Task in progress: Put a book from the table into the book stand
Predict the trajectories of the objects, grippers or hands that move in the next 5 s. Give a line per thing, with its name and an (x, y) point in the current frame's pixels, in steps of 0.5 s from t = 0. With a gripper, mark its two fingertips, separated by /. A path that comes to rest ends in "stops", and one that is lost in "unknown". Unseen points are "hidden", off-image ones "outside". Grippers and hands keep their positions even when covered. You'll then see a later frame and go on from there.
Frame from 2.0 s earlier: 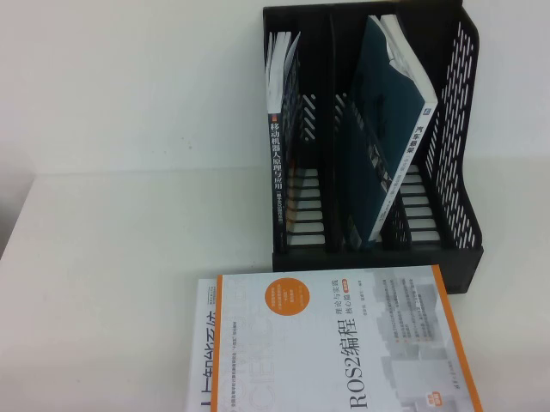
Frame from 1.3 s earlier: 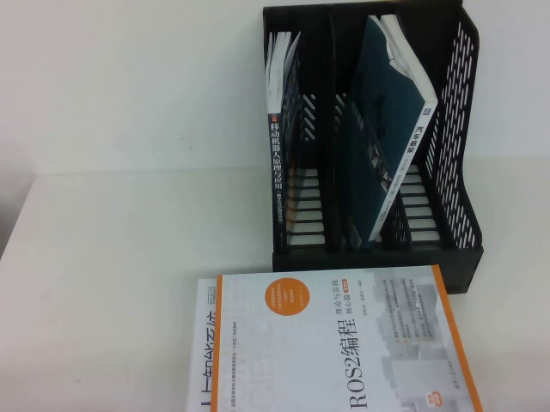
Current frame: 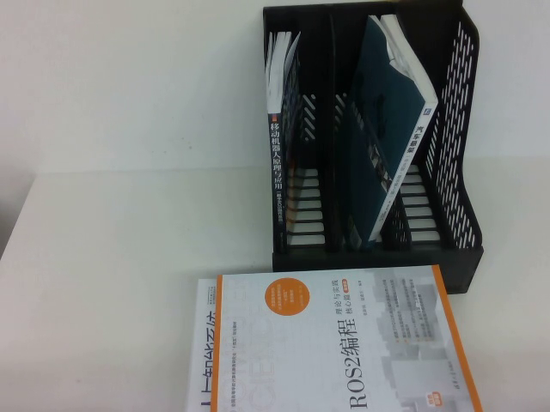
white and orange ROS2 book: (340, 357) (340, 357) (340, 357) (340, 357) (340, 357) (340, 357) (340, 357) (340, 357) (329, 354) (314, 349) (309, 346)
robot's left gripper: outside outside outside outside outside (74, 337)/(74, 337) (112, 376)/(112, 376) (109, 369)/(109, 369) (106, 361)/(106, 361) (106, 343)/(106, 343) (99, 331)/(99, 331)
robot's right gripper: outside outside outside outside outside outside (509, 353)/(510, 353) (475, 369)/(476, 369) (461, 359)/(462, 359) (442, 343)/(442, 343) (428, 330)/(429, 330)

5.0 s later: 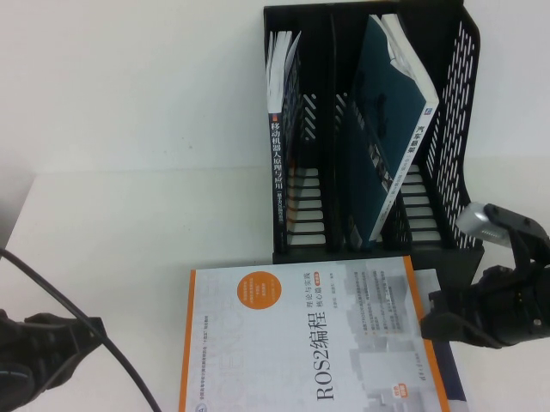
white and orange ROS2 book: (309, 346) (309, 346) (296, 346) (282, 345) (280, 345) (272, 346) (263, 345) (241, 346) (219, 334) (182, 292) (194, 299)
robot's left gripper: (99, 331)/(99, 331) (117, 353)/(117, 353) (105, 355)/(149, 326) (123, 317)/(152, 281) (116, 325)/(131, 287) (134, 345)/(148, 309) (175, 356)/(188, 320) (179, 351)/(186, 334) (162, 331)/(172, 316) (135, 235)/(151, 223) (183, 200)/(190, 197)
robot's right gripper: (428, 330)/(429, 330) (442, 353)/(442, 353) (425, 353)/(425, 353) (410, 333)/(411, 333) (419, 341)/(420, 341) (402, 347)/(402, 347) (390, 345)/(390, 345) (357, 342)/(358, 342) (392, 333)/(392, 333) (439, 318)/(439, 318) (438, 262)/(439, 261)

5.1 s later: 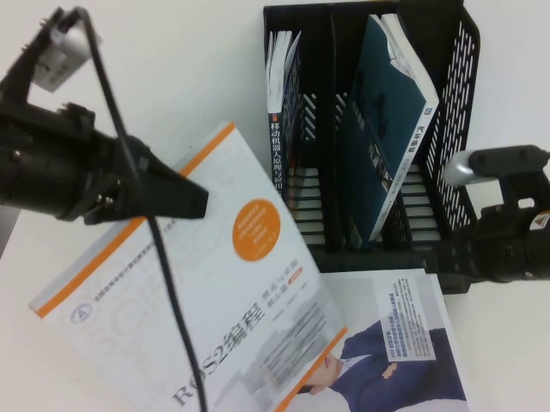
white and orange ROS2 book: (199, 303) (186, 269) (189, 223) (201, 211) (230, 191) (335, 111) (394, 85) (386, 93) (402, 105) (402, 141) (402, 166)
dark teal book with white spine: (387, 131) (387, 131) (376, 132) (351, 132) stops
robot's left gripper: (181, 208)/(189, 205) (174, 182)/(182, 179) (168, 117)/(176, 114) (178, 106)/(186, 102) (194, 83)/(201, 77) outside outside outside (358, 33)/(366, 27) (345, 27)/(384, 4) outside
robot's right gripper: (439, 254)/(439, 254) (479, 212)/(479, 212) (484, 112)/(485, 112) (354, 115)/(354, 115) outside outside outside outside outside outside outside

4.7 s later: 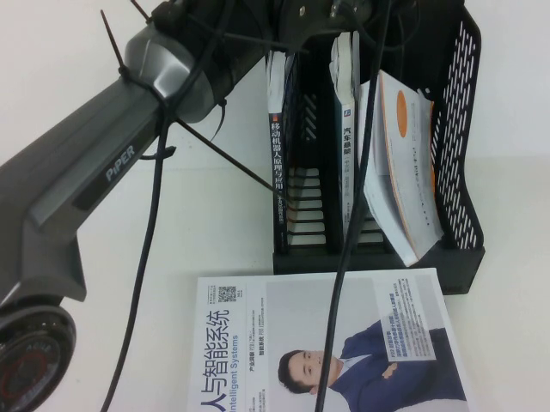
white and orange ROS2 book: (401, 166) (402, 166) (402, 164) (402, 163) (406, 148) (432, 130) (447, 122) (470, 125) (449, 140) (425, 141) (414, 142)
robot's left gripper: (347, 16)/outside outside outside outside outside outside outside stops
robot's right gripper: outside (524, 251)/(524, 251) (453, 280)/(468, 262) (367, 232)/(414, 193) (380, 192)/(397, 180) (425, 128)/(437, 124) (460, 101)/(473, 99) (485, 54)/(500, 52) (462, 79)/(479, 76) (456, 37)/(503, 32) outside

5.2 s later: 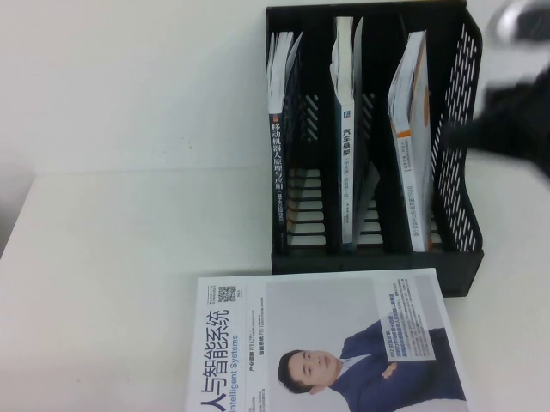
white and orange ROS2 book: (413, 142) (413, 142) (415, 142) (425, 139) (434, 131) (433, 133) (437, 138) stops
robot's right gripper: (475, 108)/(504, 103) (405, 190)/(448, 176) (385, 160)/(429, 150) (428, 140)/(440, 137) (440, 87)/(453, 85) (443, 95)/(455, 94) (438, 84)/(463, 82) outside (411, 72)/(412, 72) outside outside

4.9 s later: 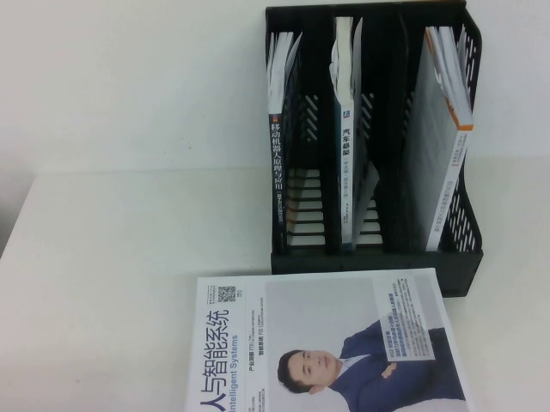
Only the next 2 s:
robot's right gripper: outside (534, 153)/(534, 153) outside outside outside

